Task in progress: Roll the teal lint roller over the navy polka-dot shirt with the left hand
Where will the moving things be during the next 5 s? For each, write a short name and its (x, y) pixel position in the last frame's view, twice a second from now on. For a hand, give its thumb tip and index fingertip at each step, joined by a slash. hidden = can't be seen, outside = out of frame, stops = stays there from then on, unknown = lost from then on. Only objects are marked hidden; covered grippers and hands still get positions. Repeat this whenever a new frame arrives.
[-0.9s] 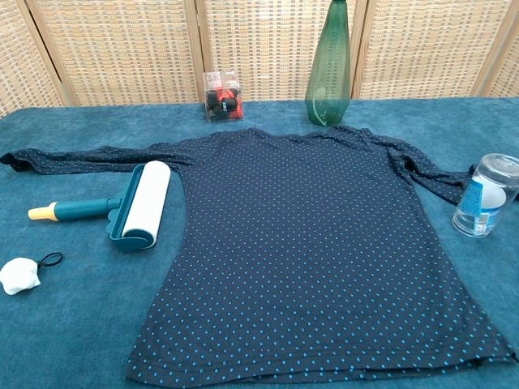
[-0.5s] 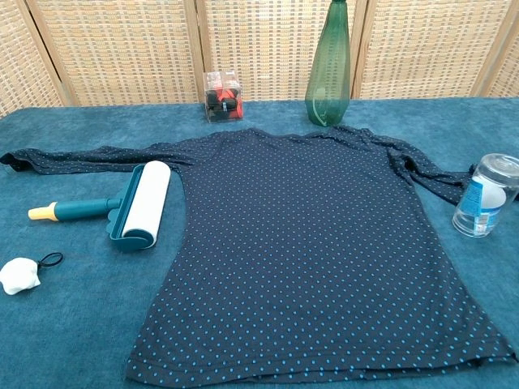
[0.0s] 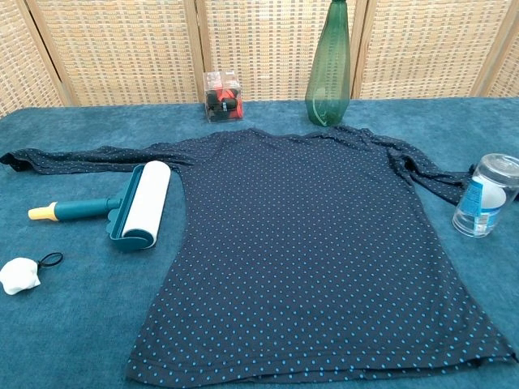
teal lint roller: (126, 207) (126, 207) (126, 207) (126, 207) (126, 207) (126, 207) (126, 207) (125, 207) (129, 201) (149, 170) (186, 172)
left robot hand: outside outside (1, 185)/(19, 144) (29, 187)/(41, 159) (61, 198)/(63, 182) (70, 210)/(71, 190) (74, 218)/(75, 197) (78, 222)/(78, 202) (80, 213)/(80, 194) (95, 180)/(93, 160) (131, 176)/(131, 157)

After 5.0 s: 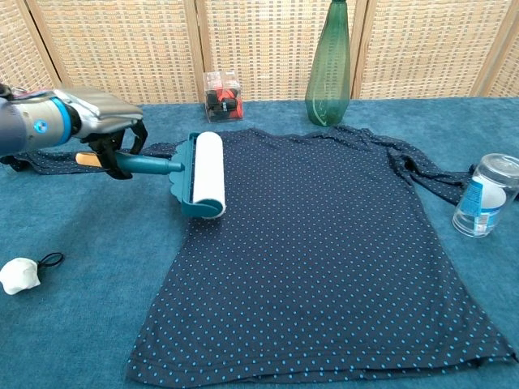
teal lint roller: (186, 172) (200, 185) (238, 192) (280, 196) (266, 194) (192, 188) (190, 185) (243, 185) (271, 188) (222, 185) (161, 183)
left robot hand: (131, 176)/(131, 157) (146, 186)/(148, 166) (182, 194)/(186, 174) (223, 200)/(227, 180) (211, 195)/(215, 176) (139, 188)/(144, 170) (137, 188)/(142, 169) (188, 191)/(193, 172) (215, 197)/(220, 176) (168, 192)/(173, 172) (108, 189)/(114, 169)

